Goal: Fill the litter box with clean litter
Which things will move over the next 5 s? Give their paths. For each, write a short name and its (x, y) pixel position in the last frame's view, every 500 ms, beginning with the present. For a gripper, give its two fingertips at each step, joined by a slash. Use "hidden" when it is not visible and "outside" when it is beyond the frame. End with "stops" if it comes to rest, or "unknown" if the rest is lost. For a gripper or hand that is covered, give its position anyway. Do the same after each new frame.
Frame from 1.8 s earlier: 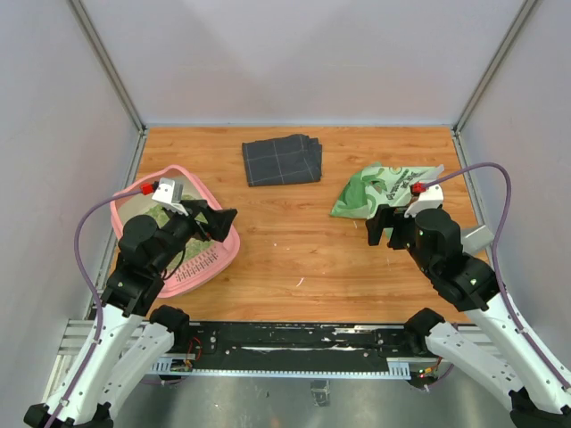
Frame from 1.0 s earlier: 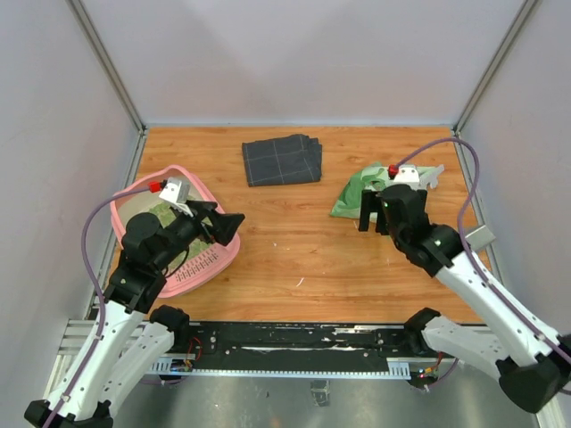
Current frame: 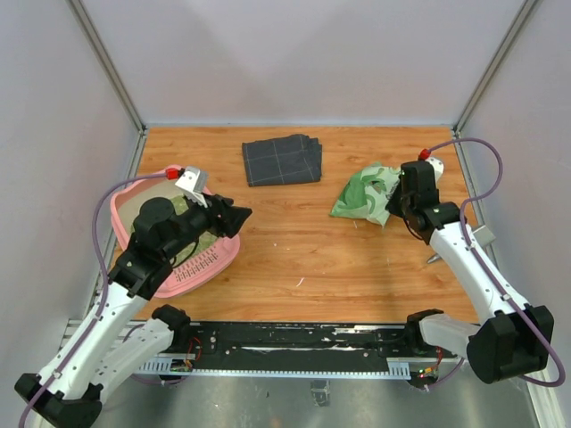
green litter bag: (377, 193) (360, 203) (347, 218) (344, 223) (344, 222) (337, 223) (322, 223) (313, 218) stops
long bag clip: hidden hidden hidden hidden hidden (372, 235) (369, 230) hidden hidden (365, 210) (365, 213)
robot's left gripper: (233, 201)/(250, 208) (254, 200)/(269, 209) (296, 206)/(305, 229) (321, 210)/(325, 235) (332, 231)/(332, 231) (316, 210)/(316, 210) (294, 202)/(294, 202) (286, 194)/(286, 194) stops
robot's right gripper: (391, 202)/(392, 203) (362, 204)/(363, 205) (328, 221)/(329, 221) (332, 226)/(333, 226) (330, 222)/(341, 221) (341, 219)/(369, 221) (346, 220)/(377, 216) (341, 241)/(358, 209) (348, 238)/(355, 208) (356, 215)/(358, 207) (360, 218)/(362, 211)

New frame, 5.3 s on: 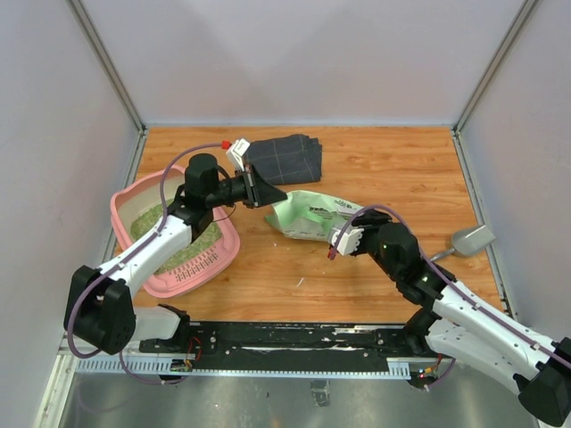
green litter bag: (315, 217) (316, 215) (316, 214) (315, 214) (315, 215) (313, 214) (311, 215) (311, 219) (309, 225) (309, 225) (304, 230)
long bag clip: (366, 215) (365, 208) (362, 203) (359, 202) (361, 203) (370, 201) (385, 191) hidden (386, 214) (387, 221) (389, 222)
robot's left gripper: (286, 195)/(286, 195) (287, 193)/(287, 193) (286, 193)/(286, 193) (285, 193)/(285, 193) (283, 194)/(283, 194) (280, 192)/(280, 192) (277, 191)/(277, 191) (273, 198)/(273, 198) (270, 206)/(270, 206) (268, 204)/(268, 204) (263, 199)/(266, 200)
robot's right gripper: (361, 221)/(366, 207) (359, 220)/(366, 201) (367, 208)/(370, 200) (357, 211)/(362, 196) (357, 204)/(358, 201) (363, 206)/(365, 202) (388, 186)/(391, 183) (391, 190)/(394, 188) (384, 214)/(387, 214) (384, 213)/(392, 216) (392, 199)/(411, 202)

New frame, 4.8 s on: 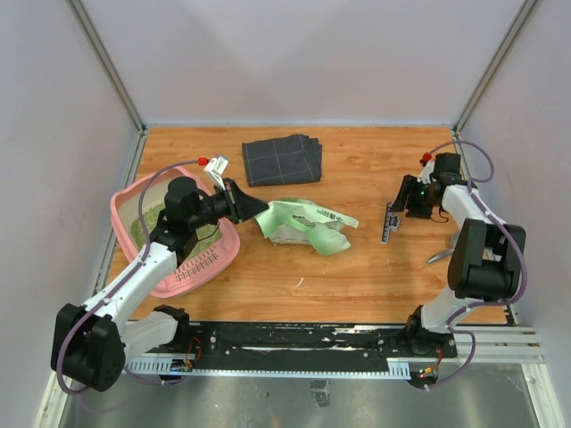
green litter bag: (307, 225) (299, 238) (295, 243) stops
pink litter box: (175, 231) (175, 231) (175, 231) (175, 231) (175, 231) (181, 221) (183, 217) (184, 216) (185, 216) (186, 216) (200, 207)
robot's left gripper: (266, 204)/(267, 204) (250, 187)/(261, 187) (204, 188)/(224, 180) (191, 190)/(207, 183) (200, 196)/(213, 191) (218, 198)/(223, 197) (217, 201)/(231, 201) (223, 191)/(238, 194) (210, 195)/(229, 195) (225, 198)/(231, 199) (237, 201)/(246, 205)
robot's right gripper: (391, 210)/(405, 215) (364, 202)/(385, 191) (333, 242)/(349, 214) (329, 245)/(348, 214) (336, 241)/(359, 212) (336, 244)/(360, 216) (323, 268)/(335, 233) (320, 253)/(322, 241) (315, 242)/(316, 238) (319, 250)/(319, 249) (314, 243)/(314, 242)

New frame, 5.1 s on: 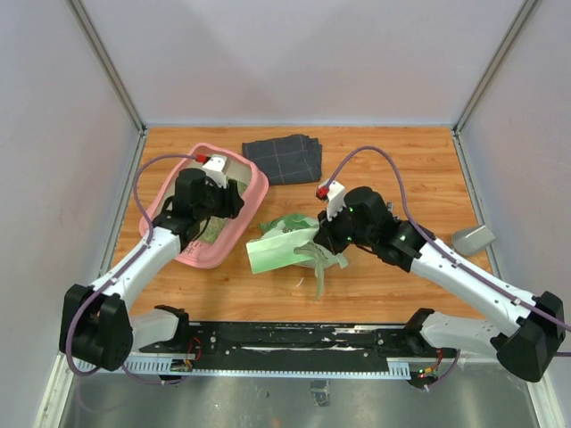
green litter bag: (296, 245) (298, 242) (300, 239) stops
robot's left gripper: (230, 198)/(244, 201) (233, 201)/(248, 206) (251, 244)/(259, 242) (268, 236)/(269, 235) (270, 222)/(270, 222) (270, 220)/(270, 220) (274, 214)/(274, 214) (271, 206)/(271, 206) (268, 215)/(268, 215) stops
robot's right gripper: (315, 238)/(315, 238) (314, 228)/(315, 228) (315, 225)/(316, 225) (314, 226)/(327, 217) (338, 229)/(351, 213) (331, 223)/(342, 207) (324, 248)/(335, 222) (327, 236)/(335, 221) (331, 256)/(343, 229) (333, 244)/(347, 219) (336, 250)/(350, 224)

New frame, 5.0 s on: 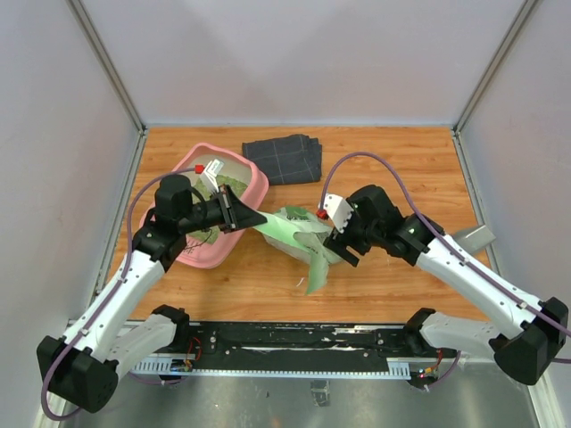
green litter bag: (302, 238) (300, 240) (296, 244) (294, 246) (294, 248) (295, 247) stops
robot's left gripper: (266, 218)/(266, 218) (263, 219)/(266, 218) (257, 214)/(261, 215) (242, 221)/(249, 229) (243, 232)/(248, 259) (259, 249)/(259, 269) (261, 250)/(261, 250) (262, 247)/(262, 247) (262, 237)/(262, 237) stops
robot's right gripper: (339, 253)/(351, 227) (337, 261)/(347, 235) (319, 247)/(332, 220) (314, 251)/(327, 225) (312, 250)/(326, 225) (314, 248)/(329, 223) (330, 243)/(353, 218) (328, 246)/(350, 217) (325, 280)/(340, 252) (311, 282)/(330, 256) (301, 276)/(325, 252)

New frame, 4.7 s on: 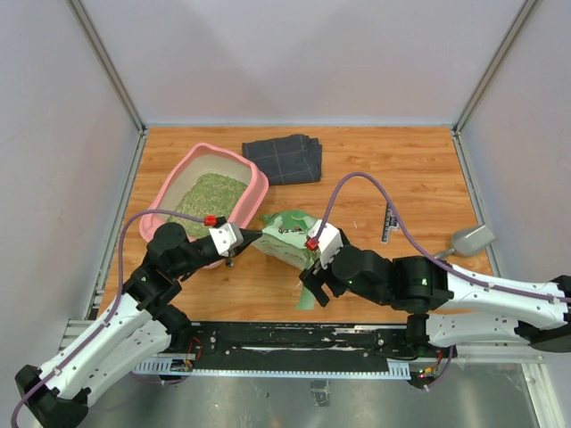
grey metal scoop: (466, 243) (466, 243) (466, 243) (466, 243) (466, 243) (466, 243) (466, 243) (466, 243) (466, 243) (466, 243) (438, 223)
robot's left gripper: (262, 233)/(262, 233) (263, 233)/(263, 233) (263, 235)/(263, 235) (263, 235)/(263, 235) (266, 237)/(266, 237) (267, 239)/(267, 239) (265, 243)/(265, 243) stops
robot's right gripper: (305, 282)/(325, 256) (298, 274)/(320, 252) (278, 282)/(293, 262) (273, 282)/(283, 268) (274, 269)/(277, 263) (271, 269)/(282, 250) (346, 200)/(383, 185) (426, 216)/(446, 225) (443, 245)/(456, 260) (440, 249)/(450, 262) (440, 245)/(445, 249)

